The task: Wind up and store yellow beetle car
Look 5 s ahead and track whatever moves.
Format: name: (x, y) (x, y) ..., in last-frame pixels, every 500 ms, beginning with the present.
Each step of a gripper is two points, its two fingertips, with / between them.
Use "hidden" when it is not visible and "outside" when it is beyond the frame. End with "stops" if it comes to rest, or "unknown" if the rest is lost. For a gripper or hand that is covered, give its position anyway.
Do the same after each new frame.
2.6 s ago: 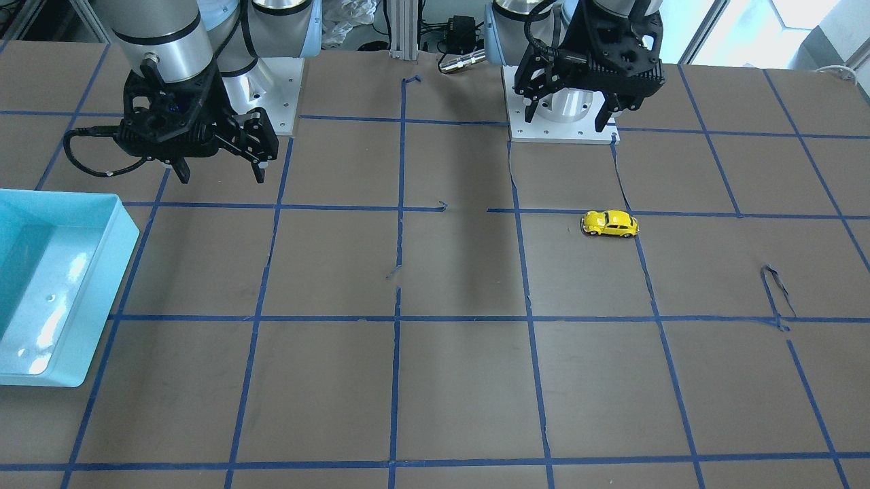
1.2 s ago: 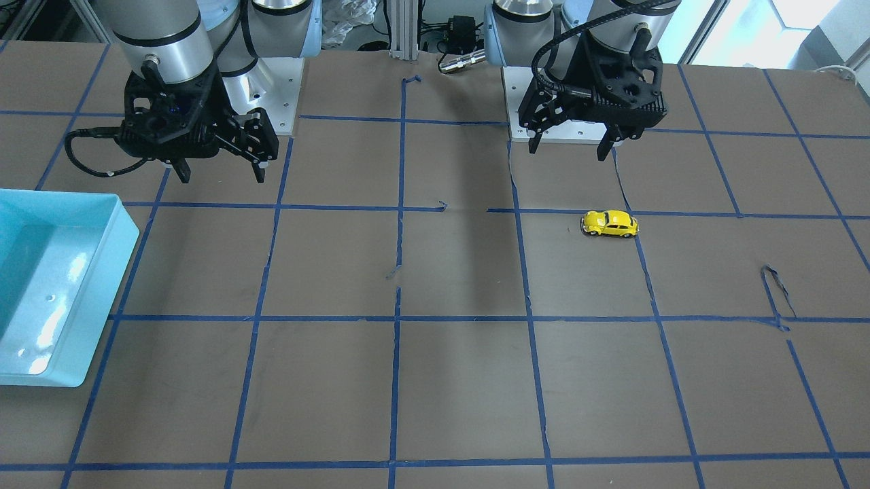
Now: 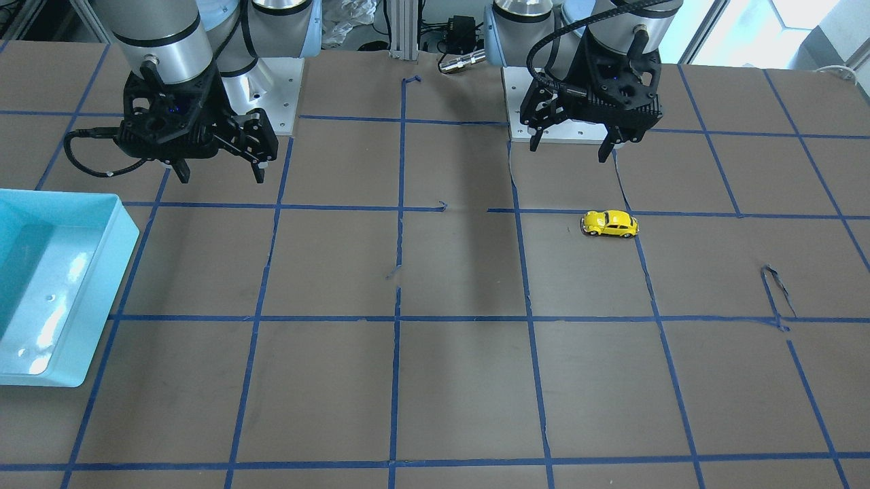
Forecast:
robot's left gripper: (597, 157)/(535, 147) (598, 157)/(536, 142) (615, 152)/(568, 117) (625, 167)/(605, 119) (609, 197)/(605, 152) (613, 206)/(613, 165) (614, 214)/(613, 177) (620, 230)/(615, 195) (614, 234)/(608, 199) (613, 235)/(608, 202) (612, 230)/(609, 213)

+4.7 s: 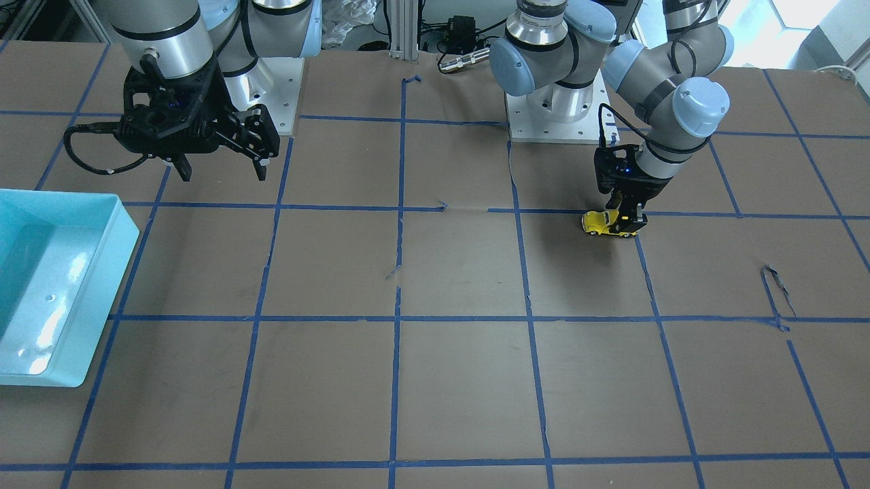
yellow beetle toy car: (609, 224) (614, 227) (614, 228) (620, 229) (627, 229) (633, 229) (640, 230) (647, 230) (652, 230) (657, 230) (661, 231)
robot's left gripper: (612, 233)/(607, 207) (614, 231)/(611, 216) (615, 233)/(612, 218) (616, 234)/(612, 218) (621, 235)/(618, 220) (634, 235)/(629, 219) (643, 236)/(639, 220) (649, 235)/(645, 220) (654, 236)/(650, 221) (658, 236)/(654, 220) (662, 236)/(658, 221)

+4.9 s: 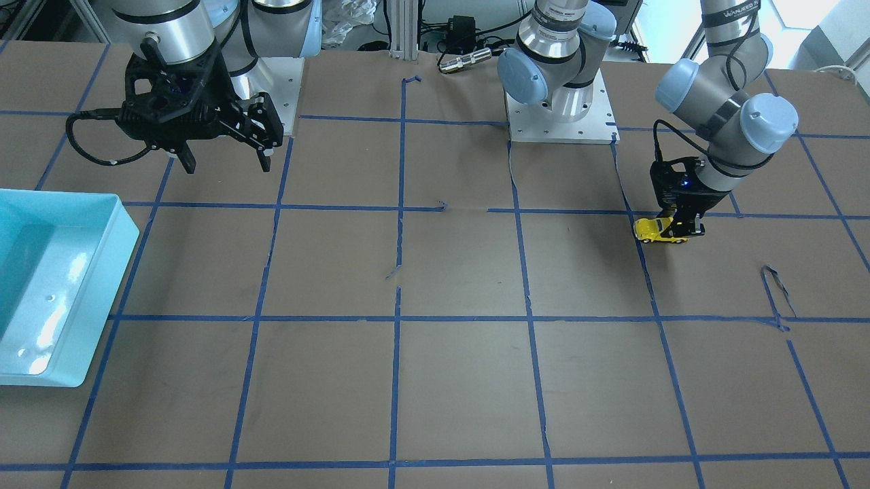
yellow beetle toy car: (661, 231) (665, 231) (647, 231) (616, 230) (573, 229) (467, 229) (360, 228) (296, 228) stops
robot's left gripper: (662, 236)/(658, 221) (664, 237)/(660, 221) (666, 237)/(662, 222) (672, 241)/(665, 213) (678, 244)/(668, 206) (676, 242)/(666, 204) (672, 232)/(656, 194) (667, 211)/(637, 170) (634, 170)/(584, 137) (602, 139)/(540, 125) (578, 129)/(515, 122)
robot's right gripper: (264, 167)/(195, 168) (264, 167)/(195, 168) (262, 167)/(193, 168) (262, 167)/(193, 168) (262, 165)/(194, 167) (263, 149)/(195, 149) (263, 142)/(196, 142) (263, 142)/(197, 145) (269, 150)/(208, 169) (277, 164)/(236, 199) (288, 177)/(264, 215)

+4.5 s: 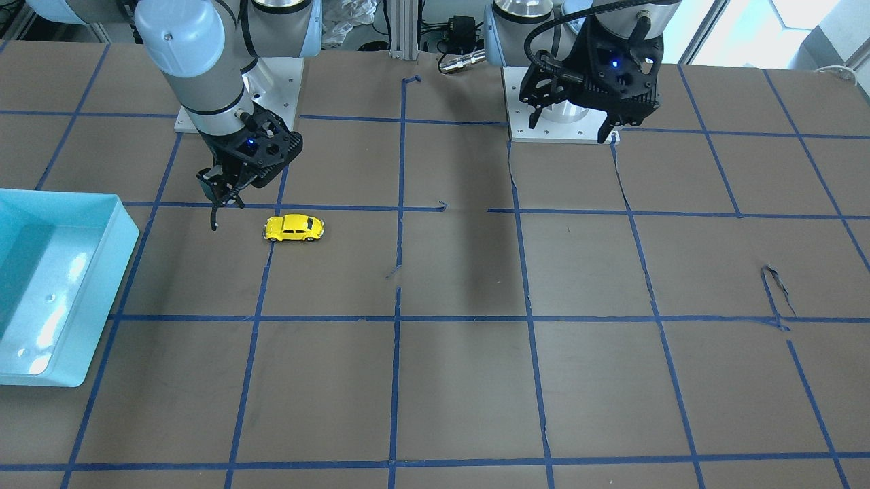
yellow beetle toy car: (294, 228) (294, 228) (294, 228) (294, 228) (292, 234) (285, 239) (182, 246) (79, 253) (53, 270) (40, 289) (37, 303)
robot's left gripper: (599, 139)/(537, 124) (578, 128)/(515, 121) (583, 135)/(518, 127) (588, 142)/(522, 134) stops
robot's right gripper: (278, 165)/(239, 200) (288, 178)/(265, 215) (292, 198)/(277, 235) (294, 210)/(283, 248) (296, 217)/(287, 246) (287, 229)/(280, 248) (215, 245)/(202, 265) (91, 245)/(70, 268) (19, 252)/outside (22, 283)/(6, 307) (33, 289)/(18, 313)

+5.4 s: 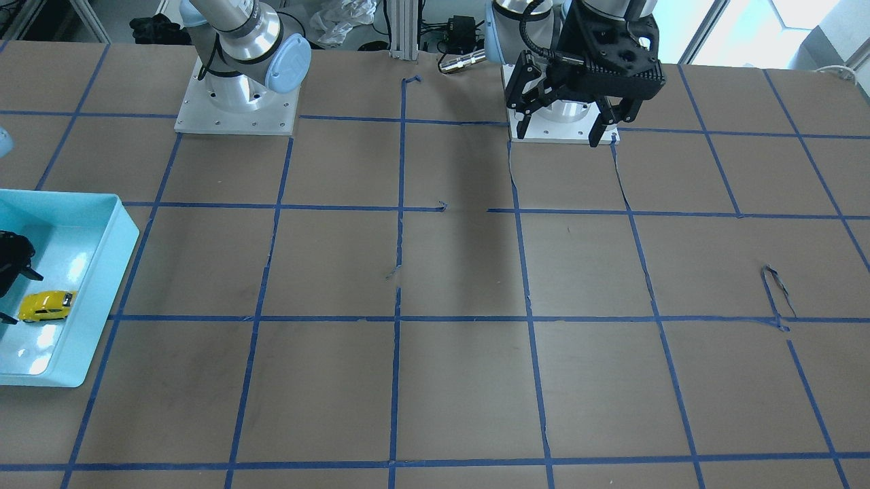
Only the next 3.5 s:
robot's right gripper: (33, 281)/(10, 318) (12, 254)/outside (21, 215)/outside (35, 187)/outside (104, 186)/(33, 191) (154, 182)/(89, 179) (202, 181)/(139, 174) (229, 178)/(166, 175)

